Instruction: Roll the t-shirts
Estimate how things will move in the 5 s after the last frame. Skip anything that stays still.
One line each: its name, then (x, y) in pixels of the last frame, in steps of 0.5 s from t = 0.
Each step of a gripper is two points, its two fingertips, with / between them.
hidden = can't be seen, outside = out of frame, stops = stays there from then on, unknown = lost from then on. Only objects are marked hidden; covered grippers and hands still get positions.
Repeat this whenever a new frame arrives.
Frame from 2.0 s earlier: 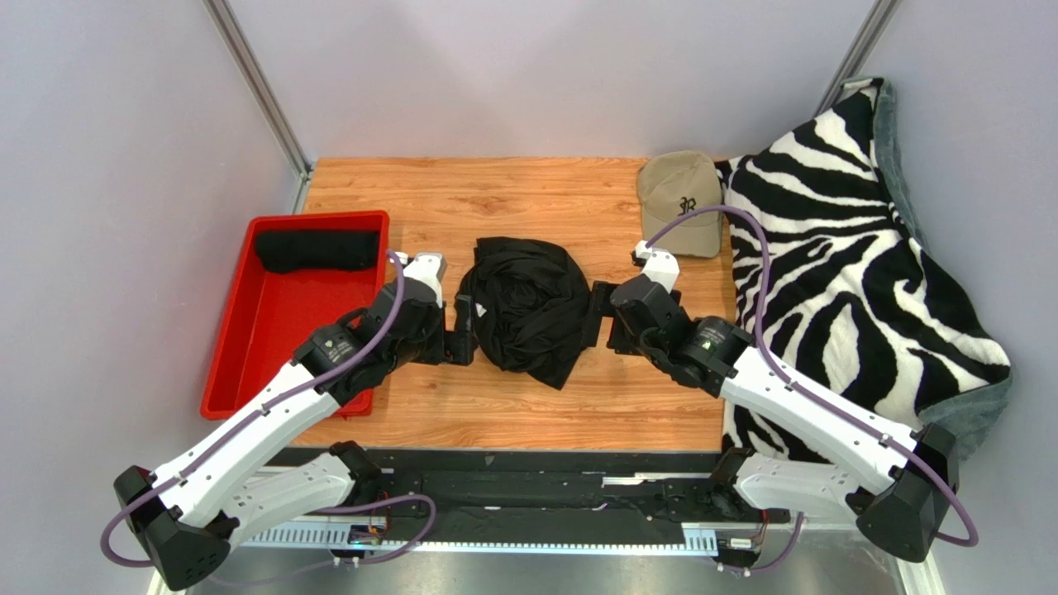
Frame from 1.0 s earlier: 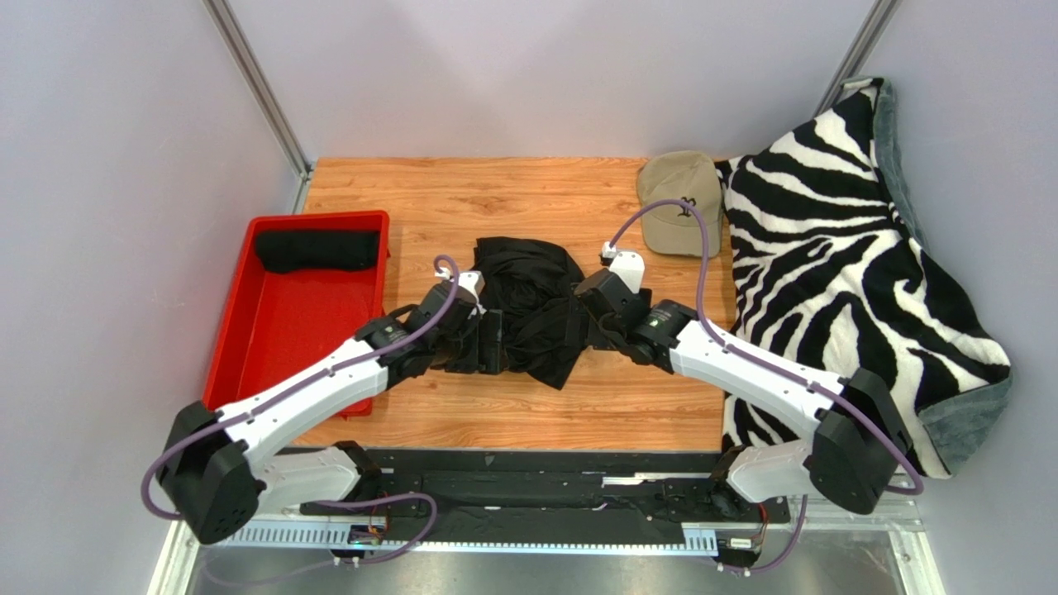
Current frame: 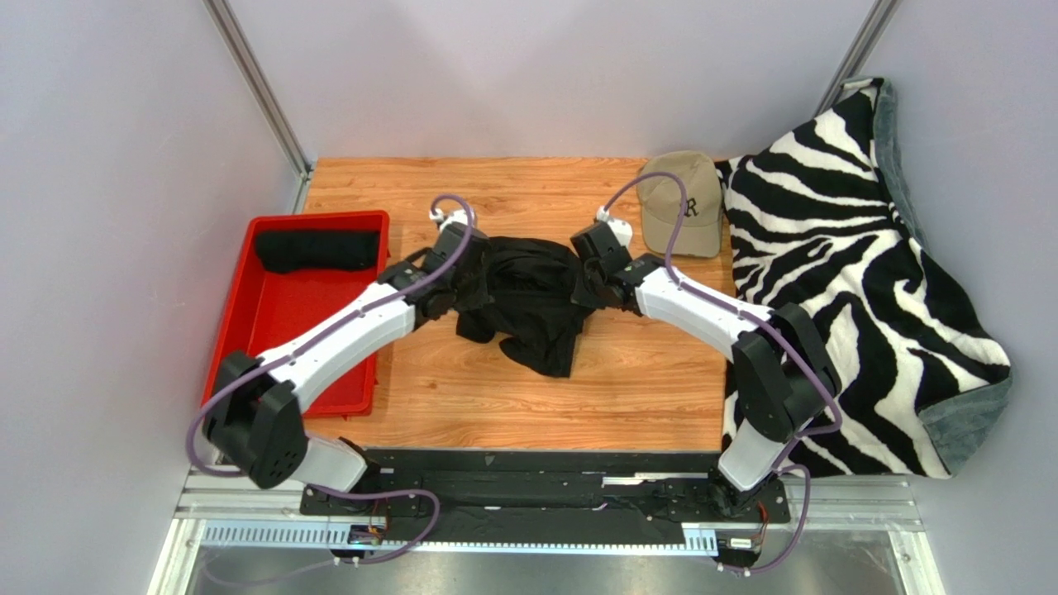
black printed t-shirt: (527, 299) (523, 255) (547, 261) (577, 243) (572, 271) (546, 305) (542, 309) (542, 309) (543, 308) (561, 288) (537, 293)
robot's left gripper: (483, 295)/(483, 295) (427, 196)/(427, 196) (454, 194)/(454, 194) (471, 227)/(471, 227) (446, 173)/(446, 173) (425, 297)/(451, 286) (445, 362)/(466, 352) (453, 352)/(469, 344) (459, 343)/(459, 343) (400, 302)/(400, 302) (378, 304)/(378, 304)
robot's right gripper: (581, 296)/(581, 296) (591, 187)/(591, 187) (610, 193)/(610, 193) (669, 165)/(669, 165) (585, 91)/(586, 91) (565, 235)/(595, 239) (616, 294)/(647, 301) (634, 296)/(663, 306) (646, 302)/(647, 302) (693, 173)/(693, 173) (684, 204)/(713, 212)

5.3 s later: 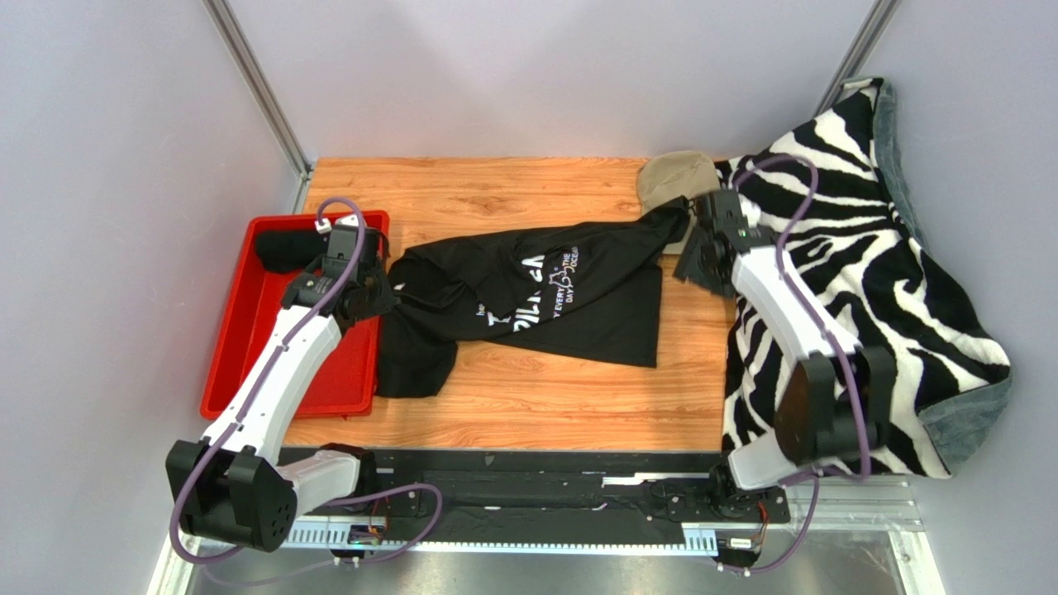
black printed t-shirt: (526, 296) (526, 296) (526, 296) (521, 293) (526, 272) (542, 272) (544, 211) (536, 198) (531, 246) (527, 302) (522, 304)
robot's left gripper: (384, 303)/(384, 303) (391, 301)/(391, 301) (392, 301)/(392, 301) (392, 302)/(392, 302) (372, 242)/(372, 242) (317, 195)/(317, 195) (368, 59)/(368, 59) (353, 73)/(353, 73) (410, 339)/(410, 339) (394, 364)/(394, 364) (363, 385)/(363, 385)
robot's right gripper: (685, 279)/(711, 290) (651, 367)/(671, 379) (644, 349)/(662, 364) (655, 355)/(655, 355) (725, 218)/(725, 218) (802, 165)/(802, 165) (749, 46)/(749, 46) (811, 52)/(811, 52) (700, 343)/(700, 343) (705, 352)/(705, 352) (711, 361)/(711, 361)

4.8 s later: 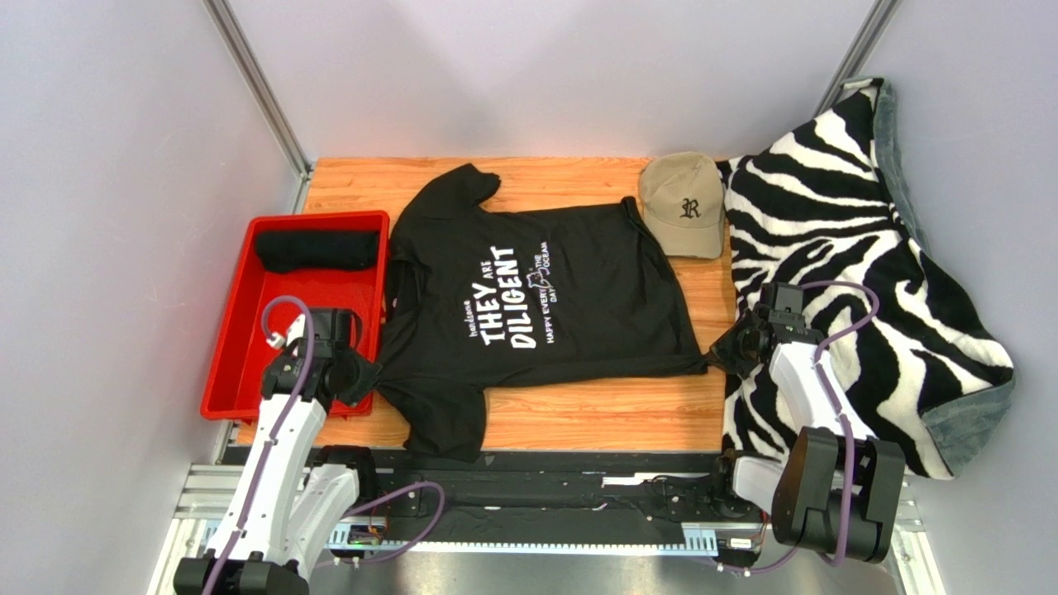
black printed t-shirt: (522, 302) (521, 307) (519, 307) (550, 303) (539, 308) (526, 311) (523, 301) (548, 237) (548, 204) (556, 169) (548, 115)
robot's left gripper: (373, 383)/(373, 383) (376, 375)/(376, 375) (394, 349)/(394, 349) (409, 345)/(409, 345) (383, 356)/(383, 356) (369, 360)/(369, 360) (357, 350)/(357, 350) (345, 166)/(345, 166) (305, 108)/(305, 108) outside outside
robot's right gripper: (708, 356)/(708, 356) (700, 349)/(700, 349) (637, 301)/(637, 301) (685, 314)/(685, 314) (698, 331)/(698, 331) (707, 345)/(707, 345) (717, 346)/(717, 346) (775, 165)/(775, 165) (837, 88)/(837, 88) outside outside

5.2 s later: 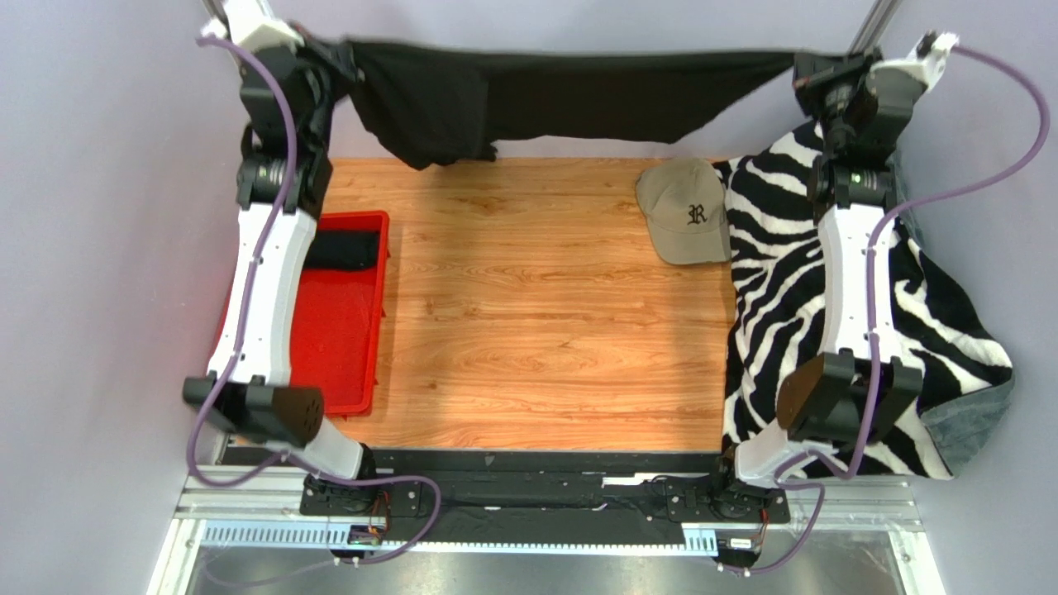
black printed t-shirt: (546, 99) (536, 237) (533, 301) (529, 316) (523, 315) (521, 311) stops
robot's left gripper: (342, 41)/(342, 41) (387, 303)/(387, 303) (389, 387)/(389, 387) (367, 390)/(367, 390) (377, 362)/(377, 362) (377, 339)/(377, 339) (380, 340)/(380, 340) (378, 339)/(397, 327) stops
robot's right gripper: (808, 52)/(808, 52) (741, 281)/(741, 281) (737, 348)/(737, 348) (748, 367)/(748, 367) (709, 329)/(709, 329) (714, 319)/(714, 319) (710, 302)/(710, 302) (688, 291)/(711, 306) (602, 308)/(630, 315) (488, 385)/(514, 382) (466, 408)/(487, 403)

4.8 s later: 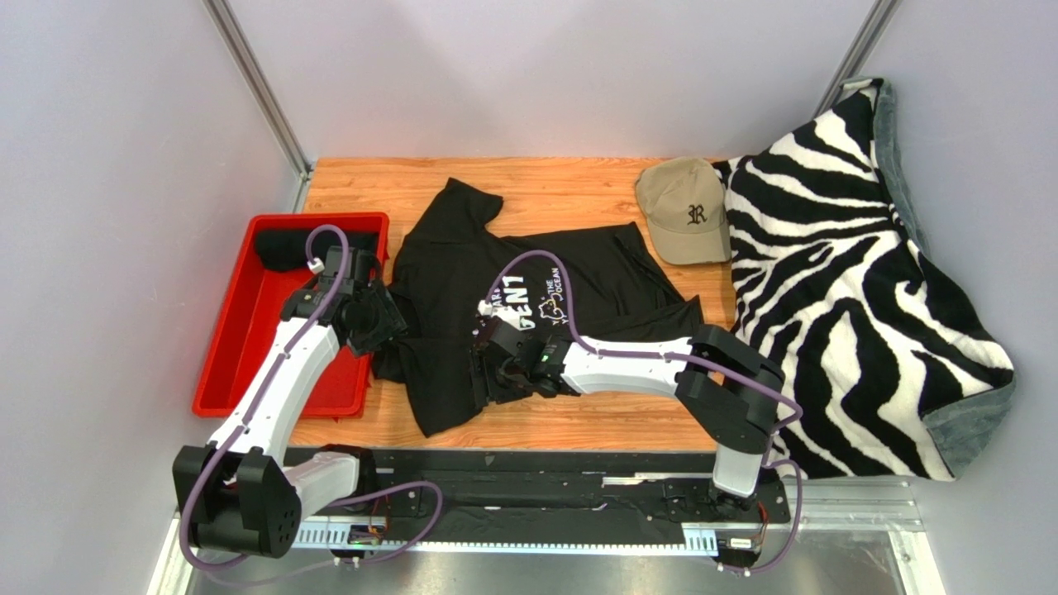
robot's left gripper: (380, 345)/(403, 331) (382, 346)/(404, 333) (388, 347)/(408, 335) (412, 354)/(432, 346) (434, 370)/(460, 367) (447, 356)/(447, 356) (446, 314)/(446, 314) (440, 298)/(440, 298) (451, 277)/(451, 277) (438, 274)/(452, 268) (444, 281)/(458, 275)
robot's right gripper: (472, 399)/(497, 394) (461, 406)/(470, 403) (460, 337)/(460, 337) (466, 305)/(466, 305) (468, 312)/(468, 312) (470, 312)/(470, 312) (483, 309)/(483, 309) (490, 286)/(491, 286) (496, 284)/(508, 287) (492, 284)/(505, 285) (475, 290)/(490, 291)

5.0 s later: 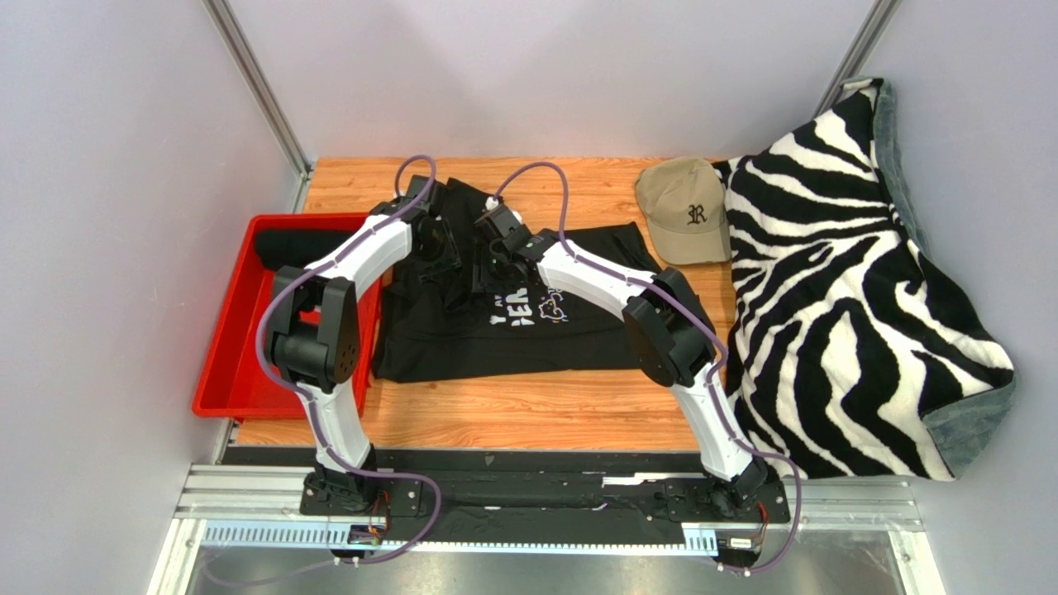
robot's right gripper: (475, 288)/(490, 289) (483, 290)/(494, 291) (481, 289)/(496, 290) (488, 285)/(494, 286) (487, 285)/(502, 287) (483, 287)/(498, 291) (478, 280)/(493, 285) (474, 274)/(489, 278) (488, 288)/(490, 289) (499, 282)/(499, 282) (505, 278)/(505, 278)

